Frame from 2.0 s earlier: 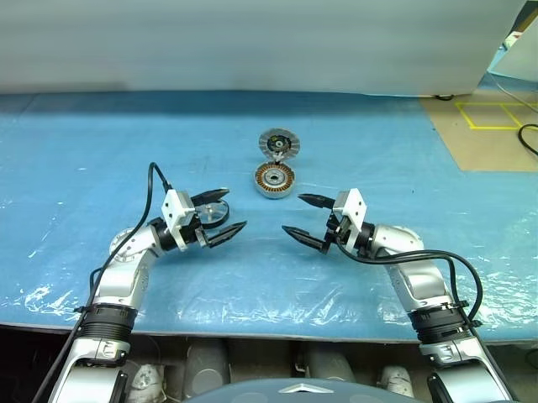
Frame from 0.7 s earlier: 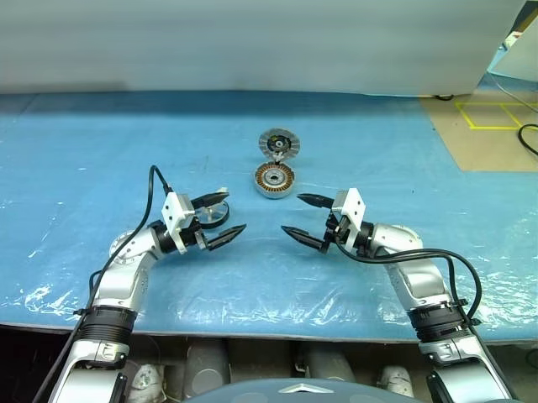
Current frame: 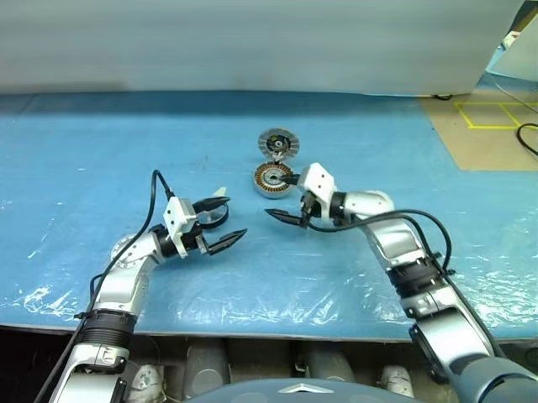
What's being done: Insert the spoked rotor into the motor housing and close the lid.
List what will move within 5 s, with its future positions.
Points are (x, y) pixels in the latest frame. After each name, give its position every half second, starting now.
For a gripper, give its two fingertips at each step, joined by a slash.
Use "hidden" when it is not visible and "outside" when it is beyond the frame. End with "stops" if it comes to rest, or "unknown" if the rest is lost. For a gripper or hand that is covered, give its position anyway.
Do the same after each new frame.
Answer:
motor housing with copper coils: (275, 180) (275, 180) (284, 174) (282, 185) (283, 221) (281, 219) (284, 221) stops
round silver motor lid: (279, 144) (279, 144) (309, 147) (304, 159) (301, 193) (295, 182) stops
left gripper: (230, 198)/(247, 229) (230, 199)/(247, 230) (231, 198)/(248, 229) (231, 198)/(249, 229) (232, 198)/(249, 229) (235, 200)/(251, 231) (239, 203)/(254, 236) (249, 206)/(263, 239) stops
right gripper: (277, 178)/(264, 210) (272, 177)/(266, 209) (282, 176)/(281, 191) (280, 187)/(279, 203) (283, 233)/(280, 245) (279, 225)/(279, 248) (300, 222)/(295, 245) (341, 211)/(329, 228) (361, 213)/(346, 226) (360, 213)/(345, 225) (357, 216)/(344, 227)

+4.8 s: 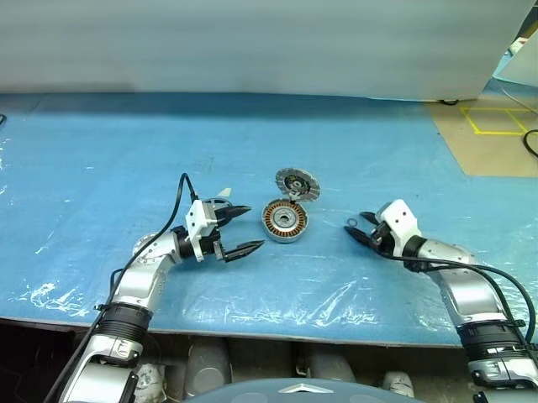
small metal ring: (352, 222) (349, 225) (340, 225) (312, 220) (292, 215) (285, 216) stops
right gripper: (359, 213)/(344, 227) (353, 219)/(344, 228) (342, 221)/(336, 229) (313, 215)/(308, 224) (293, 210)/(288, 218) (286, 212)/(283, 220) (284, 213)/(282, 222) (284, 202)/(278, 216) (282, 207)/(277, 216) (282, 215)/(280, 219) (284, 218)/(282, 221)

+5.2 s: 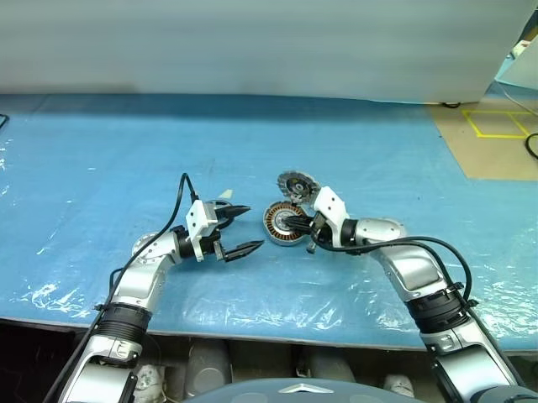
right gripper: (284, 218)/(282, 222) (287, 224)/(285, 228) (283, 225)/(282, 229) (272, 229)/(271, 232) (274, 224)/(272, 227) (285, 216)/(282, 219) (286, 209)/(284, 213) (286, 198)/(283, 201) (287, 202)/(285, 206) (288, 208)/(285, 212) (289, 212)/(287, 217)

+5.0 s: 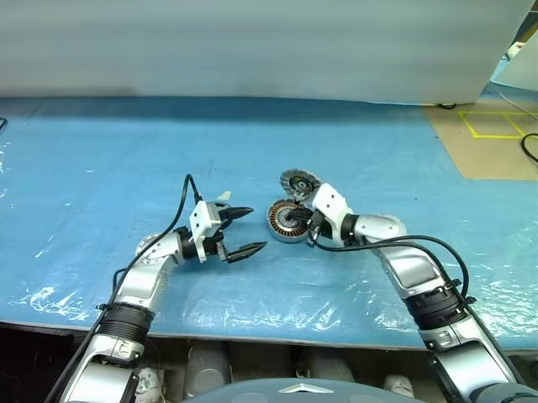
round silver motor lid: (302, 186) (303, 186) (299, 190) (294, 189) (288, 184) (289, 182) stops

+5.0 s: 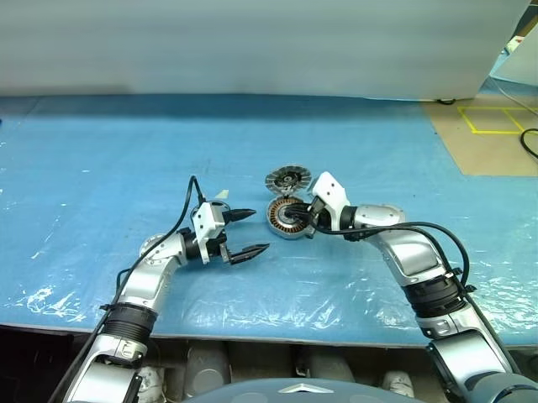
spoked rotor with black rim: (212, 217) (212, 217) (212, 217) (212, 217) (212, 217) (216, 216) (221, 215) (232, 217) (264, 213) (280, 201) (289, 203)
left gripper: (256, 212)/(270, 244) (256, 212)/(270, 244) (256, 211)/(269, 243) (225, 182)/(237, 211) (219, 187)/(225, 203) (221, 195)/(226, 208) (222, 203)/(227, 213) (231, 213)/(233, 220) (263, 210)/(263, 216) (280, 197)/(279, 204) (289, 201)/(288, 207)
right gripper: (287, 207)/(284, 212) (288, 208)/(285, 212) (280, 191)/(277, 194) (287, 212)/(285, 216) (288, 219)/(287, 222) (290, 216)/(288, 219) (291, 213)/(288, 216) (298, 208)/(297, 212) (319, 213)/(318, 217) (320, 216)/(319, 219) (320, 218)/(319, 222)

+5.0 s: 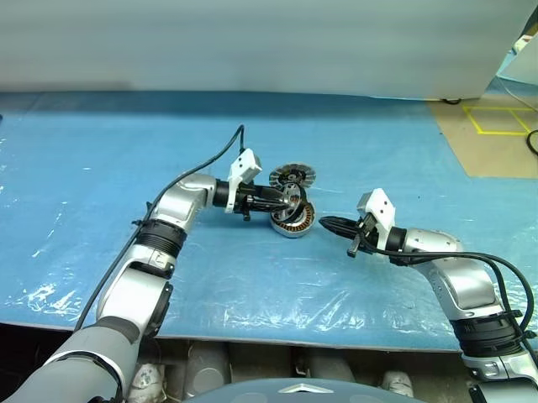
round silver motor lid: (292, 177) (292, 177) (292, 177) (293, 177) (292, 178) (292, 178) (295, 180) (297, 181) (301, 190) (302, 207) (298, 208)
spoked rotor with black rim: (289, 203) (290, 205) (293, 212) (293, 212) (293, 212) (293, 213) (295, 214) (297, 215) (298, 216) hidden hidden
left gripper: (289, 201)/(288, 207) (284, 195)/(288, 207) (279, 190)/(288, 213) (286, 190)/(291, 203) (294, 202)/(294, 208) (295, 199)/(294, 204) (297, 180)/(295, 185) (298, 161)/(296, 165) (310, 179)/(307, 182) (309, 212)/(306, 215) (287, 186)/(285, 189)
right gripper: (320, 218)/(319, 222) (320, 218)/(319, 222) (321, 217)/(319, 221) (321, 216)/(319, 219) (321, 213)/(319, 216) (320, 214)/(319, 217) (320, 215)/(319, 218) (320, 216)/(319, 219) (322, 212)/(320, 215) (323, 197)/(320, 200) (307, 186)/(298, 196)

